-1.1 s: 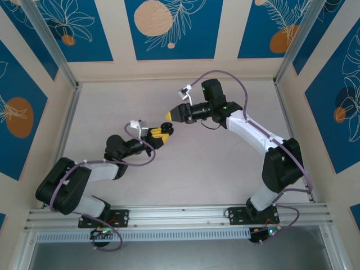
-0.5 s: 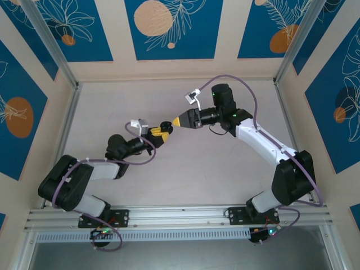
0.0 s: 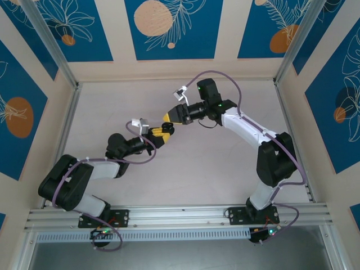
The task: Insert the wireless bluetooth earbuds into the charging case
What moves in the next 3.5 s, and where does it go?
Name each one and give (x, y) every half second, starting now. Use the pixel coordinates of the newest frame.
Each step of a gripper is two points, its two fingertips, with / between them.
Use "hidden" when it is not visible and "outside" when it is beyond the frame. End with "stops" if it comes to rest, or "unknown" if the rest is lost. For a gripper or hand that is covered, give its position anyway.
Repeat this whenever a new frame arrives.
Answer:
black round charging case: (168, 129) (168, 129) (166, 140) (161, 151) stops
robot's left gripper: (168, 132)/(169, 134) (167, 131)/(168, 132) (166, 142)/(167, 142) (161, 154)/(163, 153) (134, 148)/(152, 143) (103, 131)/(124, 132) (102, 132)/(122, 132) (103, 128)/(123, 128)
robot's right gripper: (164, 120)/(167, 121) (173, 123)/(175, 123) (187, 122)/(192, 125) (189, 123)/(194, 126) (211, 120)/(225, 125) (233, 132)/(251, 134) (227, 129)/(244, 129) (226, 128)/(243, 127)

